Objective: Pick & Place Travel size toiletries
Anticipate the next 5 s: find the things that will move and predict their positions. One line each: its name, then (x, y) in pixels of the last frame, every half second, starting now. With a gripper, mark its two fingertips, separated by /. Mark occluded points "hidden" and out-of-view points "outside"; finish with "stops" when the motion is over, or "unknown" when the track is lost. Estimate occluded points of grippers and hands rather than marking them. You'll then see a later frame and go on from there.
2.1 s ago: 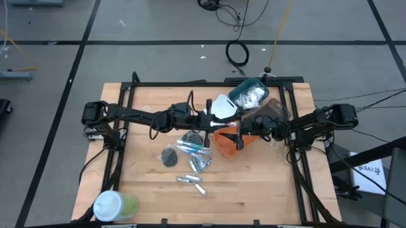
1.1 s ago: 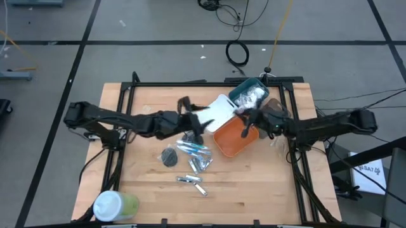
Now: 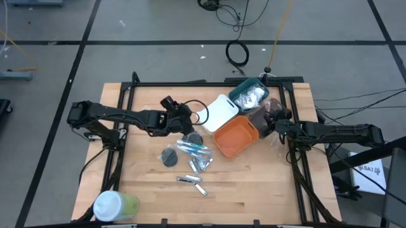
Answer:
pink wrapped toothbrush: (261, 105) (257, 110) (258, 110) (258, 112) (259, 113) (265, 115) (270, 119) (268, 123) stops
robot's left gripper: (183, 103)/(189, 111) (183, 103)/(189, 111) (183, 103)/(190, 111) (184, 104)/(190, 112) (184, 104)/(190, 112) (184, 104)/(190, 112) (184, 104)/(190, 112) (184, 104)/(190, 113) (191, 125)/(194, 134) (195, 151)/(194, 160) (201, 152)/(199, 161)
robot's right gripper: (264, 116)/(265, 115) (260, 117)/(266, 113) (254, 111)/(259, 105) (251, 108)/(255, 104) (251, 104)/(251, 104) (265, 107)/(265, 107) (275, 104)/(275, 104) (268, 103)/(274, 101) (257, 108)/(260, 100) (254, 111)/(256, 104) (253, 112)/(255, 104)

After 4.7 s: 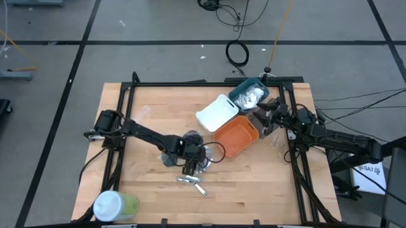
blue wrapped toothbrush: hidden hidden hidden hidden hidden (225, 122) (229, 123) (233, 125) (236, 121) (249, 109) (256, 114)
robot's left gripper: (199, 152)/(197, 162) (203, 151)/(201, 160) (207, 155)/(204, 164) (205, 157)/(204, 159) (218, 139)/(218, 141) (234, 120)/(234, 123) (242, 125)/(242, 127) (242, 126)/(242, 128) (236, 114)/(238, 123) (200, 98)/(206, 108) (191, 98)/(198, 107)
robot's right gripper: (253, 111)/(256, 104) (252, 112)/(255, 104) (252, 112)/(255, 105) (252, 112)/(255, 105) (250, 113)/(253, 106) (245, 123)/(246, 113) (232, 129)/(232, 119) (230, 132)/(230, 126) (231, 125)/(231, 123) (252, 111)/(253, 110) (260, 114)/(261, 114)

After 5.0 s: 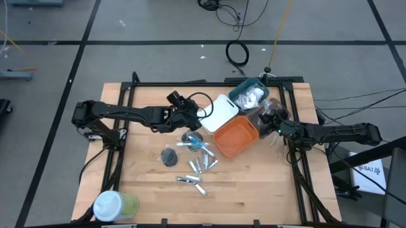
pink wrapped toothbrush: hidden hidden hidden hidden hidden (267, 125) (267, 125) (267, 125) (270, 125) (276, 124) (280, 125)
blue wrapped toothbrush: (256, 114) (252, 118) (256, 111) (257, 115) (258, 118) (259, 120) (259, 120) (259, 120) (264, 121) (278, 124) (277, 128)
translucent gray bin: (266, 118) (266, 118) (266, 118) (266, 118) (266, 118) (267, 118) (267, 118) (267, 118) (269, 121) (273, 129) (274, 132)
robot's right gripper: (260, 114)/(261, 114) (255, 122)/(259, 119) (252, 115)/(256, 110) (251, 105)/(257, 100) (249, 104)/(255, 100) (255, 102)/(255, 102) (257, 103)/(259, 101) (251, 105)/(259, 99) (254, 102)/(256, 101) (269, 104)/(271, 103) (274, 109)/(277, 107)

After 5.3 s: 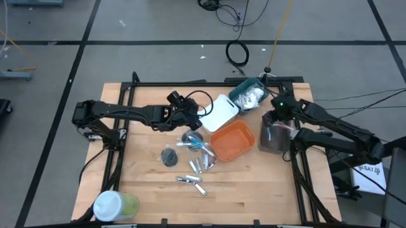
pink wrapped toothbrush: (281, 126) (273, 136) (273, 137) (271, 135) (269, 134) (269, 130) (268, 124) (266, 121) stops
blue wrapped toothbrush: (268, 130) (269, 136) (267, 135) (265, 134) (264, 132) (264, 129) (264, 123) (265, 118) stops
translucent gray bin: (274, 132) (274, 132) (274, 132) (272, 130) (270, 128) (270, 127) (270, 125) (270, 121) stops
robot's right gripper: (265, 115)/(269, 112) (256, 115)/(260, 111) (266, 129)/(268, 127) (263, 127)/(263, 127) (260, 111)/(260, 111) (256, 134)/(256, 134) (269, 148)/(269, 148) (262, 140)/(262, 140) (283, 138)/(283, 138) (285, 138)/(285, 138) (270, 136)/(270, 136)

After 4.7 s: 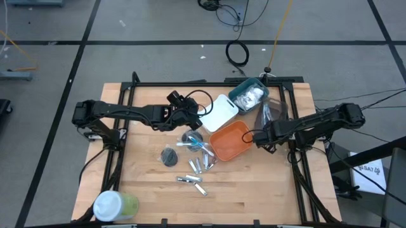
blue and white wrapped toothbrush: (201, 146) (201, 146) (201, 146) (201, 146) (201, 146) (201, 146) (201, 146) (202, 145) (214, 134) (219, 130) (223, 128)
robot's left gripper: (191, 98)/(198, 107) (191, 98)/(198, 107) (190, 98)/(198, 107) (186, 123)/(190, 133) (202, 136)/(201, 146) (202, 139)/(200, 149) (202, 142)/(201, 146) (200, 145)/(200, 145) (209, 132)/(209, 132) (218, 125)/(218, 125) (219, 126)/(219, 126)
robot's right gripper: (283, 135)/(283, 135) (266, 129)/(266, 129) (257, 133)/(257, 133) (246, 126)/(246, 126) (245, 127)/(245, 127) (244, 127)/(244, 127) (244, 127)/(244, 127) (244, 127)/(244, 127) (238, 128)/(238, 128) (233, 136)/(234, 127) (230, 136)/(231, 126)

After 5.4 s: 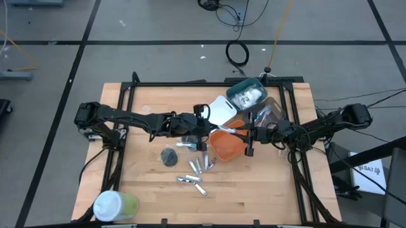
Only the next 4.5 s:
blue and white wrapped toothbrush: (223, 128) (233, 113) (240, 117) (248, 122) (256, 126) (244, 137) (260, 122) (258, 124) stops
robot's left gripper: (218, 126)/(218, 126) (208, 112)/(210, 117) (189, 106)/(193, 112) stops
robot's right gripper: (231, 132)/(231, 130) (239, 116)/(240, 114) (269, 107)/(271, 106) (267, 114)/(269, 113) (268, 130)/(268, 128) (249, 137)/(249, 135) (266, 113)/(267, 111) (271, 105)/(273, 102) (267, 109)/(271, 102) (264, 109)/(269, 101)

